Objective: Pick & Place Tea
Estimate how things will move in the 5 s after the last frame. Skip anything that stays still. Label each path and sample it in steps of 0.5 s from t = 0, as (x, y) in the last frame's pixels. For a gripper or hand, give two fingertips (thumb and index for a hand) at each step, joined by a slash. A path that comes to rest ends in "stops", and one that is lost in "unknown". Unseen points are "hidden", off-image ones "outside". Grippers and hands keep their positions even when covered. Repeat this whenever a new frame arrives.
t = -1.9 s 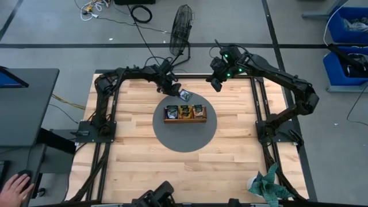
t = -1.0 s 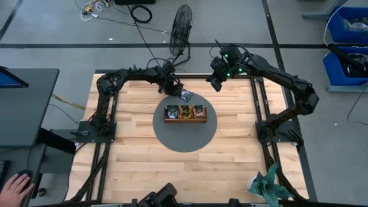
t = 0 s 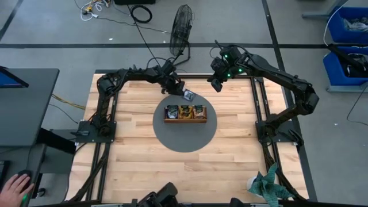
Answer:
robot's left gripper: (181, 96)/(184, 95) (186, 85)/(186, 85) (183, 88)/(183, 88) (184, 93)/(184, 94) (184, 92)/(184, 92) (182, 91)/(182, 91) (185, 71)/(185, 71) (178, 62)/(178, 62) stops
robot's right gripper: (207, 81)/(207, 81) (208, 82)/(209, 82) (209, 82)/(209, 82) (210, 83)/(210, 83) (208, 81)/(208, 81) (198, 89)/(198, 89) (195, 95)/(195, 95) (193, 95)/(193, 95) (196, 95)/(196, 95) (193, 94)/(193, 94) (196, 96)/(196, 96)

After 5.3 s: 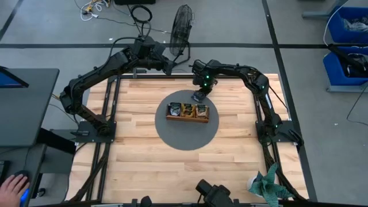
dark blue tea packet: (198, 97) (203, 92) (204, 93) (204, 93) (204, 93) (204, 92) (207, 93) (211, 97) stops
human hand: (0, 192)/(13, 176) (1, 192)/(15, 176) (1, 191)/(15, 176) (1, 191)/(15, 176) (1, 191)/(15, 176) (1, 191)/(15, 176) (1, 191)/(15, 175) (2, 188)/(16, 170) (3, 185)/(20, 167) (5, 186)/(22, 167) (5, 186)/(23, 167)
robot's right gripper: (204, 97)/(204, 97) (208, 90)/(208, 90) (209, 92)/(213, 89) (209, 94)/(213, 92) (207, 93)/(210, 92) (210, 94)/(210, 94) (213, 89)/(213, 89) (220, 95)/(220, 95) (219, 100)/(221, 99) (217, 102)/(223, 101) (215, 100)/(221, 100)

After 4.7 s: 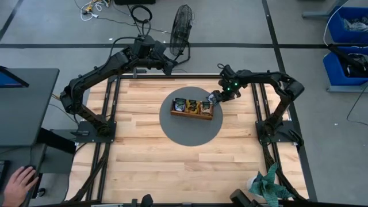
dark blue tea packet: (213, 99) (213, 99) (212, 98) (213, 97) (216, 95) (210, 94) (206, 106) (203, 115) (202, 123) stops
human hand: (5, 186)/(23, 167) (5, 186)/(24, 167) (5, 186)/(24, 167) (6, 182)/(27, 168) (8, 177)/(31, 169) (9, 175)/(32, 169) (10, 175)/(32, 168) (12, 174)/(32, 168) stops
robot's left gripper: (177, 63)/(177, 63) (177, 63)/(177, 63) (177, 63)/(177, 63) (177, 63)/(177, 64) (178, 69)/(182, 73) (180, 72)/(183, 76) (188, 84)/(188, 90) (196, 109)/(195, 116) (197, 119)/(196, 125) (197, 117)/(196, 124) (198, 117)/(197, 123)
robot's right gripper: (216, 102)/(222, 102) (215, 100)/(220, 99) (218, 100)/(218, 100) (219, 95)/(219, 95) (221, 98)/(221, 98) (218, 91)/(218, 91) (213, 105)/(213, 105) (209, 114)/(209, 114) (209, 120)/(209, 120) (209, 121)/(209, 121) (208, 122)/(208, 122)

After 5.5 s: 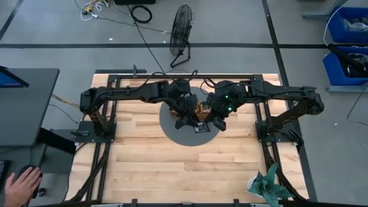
dark blue tea packet: (202, 127) (201, 111) (200, 94) (199, 78) (199, 78) (199, 78) (201, 90) (196, 92) (194, 91) (191, 93) (187, 98)
robot's left gripper: (199, 123)/(198, 128) (198, 124)/(198, 124) (199, 100)/(199, 100) (194, 78)/(194, 78) (194, 77)/(194, 77) (194, 78)/(194, 78) (189, 77)/(189, 79) (190, 83)/(190, 89) (190, 82)/(190, 87) (192, 89)/(192, 89) (189, 84)/(189, 84)
robot's right gripper: (205, 122)/(205, 122) (204, 120)/(204, 120) (210, 103)/(212, 99) (206, 92)/(208, 87) (202, 84)/(205, 79) (199, 84)/(199, 84) (204, 93)/(204, 93) (199, 95)/(199, 95) (196, 95)/(196, 95) (197, 95)/(197, 95) (203, 94)/(205, 87)

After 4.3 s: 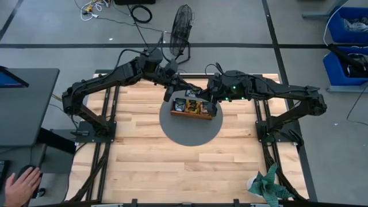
dark blue tea packet: (193, 91) (189, 96) (184, 101) (180, 104) (179, 105) (179, 105) (180, 107) stops
human hand: (14, 173)/(31, 167) (14, 173)/(31, 167) (14, 173)/(31, 167) (14, 173)/(31, 167) (14, 173)/(31, 167) (12, 175)/(29, 167) (10, 178)/(26, 166) (7, 182)/(23, 166) stops
robot's left gripper: (192, 89)/(192, 89) (189, 86)/(189, 86) (185, 91)/(185, 91) (177, 98)/(177, 98) (177, 101)/(177, 101) (178, 104)/(178, 105) (178, 107)/(178, 107) (179, 104)/(179, 107) (179, 100)/(180, 104) (177, 98)/(177, 98) (171, 105)/(171, 105)
robot's right gripper: (196, 95)/(196, 95) (200, 98)/(201, 94) (206, 90)/(210, 83) (208, 90)/(212, 83) (209, 89)/(213, 83) (210, 90)/(215, 84) (210, 90)/(215, 84) (211, 90)/(215, 83) (211, 90)/(215, 83) (205, 95)/(205, 94) (222, 107)/(222, 107)

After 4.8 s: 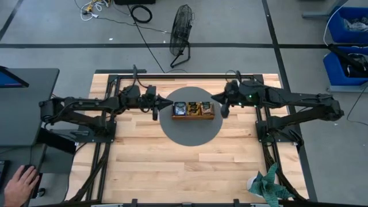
robot's left gripper: (174, 102)/(174, 102) (168, 106)/(168, 106) (160, 108)/(160, 108) (156, 109)/(156, 109) (152, 110)/(152, 110) (144, 108)/(144, 108) (141, 110)/(141, 110) (143, 112)/(143, 112) stops
robot's right gripper: (210, 96)/(210, 96) (219, 110)/(219, 110) (230, 112)/(230, 112) (234, 111)/(234, 111) (232, 114)/(232, 114) stops

